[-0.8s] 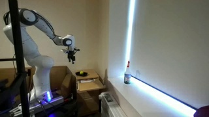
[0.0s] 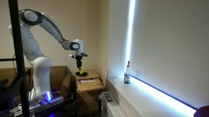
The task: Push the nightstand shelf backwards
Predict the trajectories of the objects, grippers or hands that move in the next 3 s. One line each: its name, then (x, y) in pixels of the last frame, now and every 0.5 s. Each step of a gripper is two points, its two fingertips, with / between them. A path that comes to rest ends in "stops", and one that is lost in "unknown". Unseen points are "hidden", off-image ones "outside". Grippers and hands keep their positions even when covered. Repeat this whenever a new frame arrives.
black robot gripper: (80, 70)/(78, 68) (83, 79)/(82, 77) (82, 83)/(83, 81) (83, 91)/(85, 88) (83, 93)/(86, 90) (83, 94)/(86, 91) (84, 95)/(87, 91)

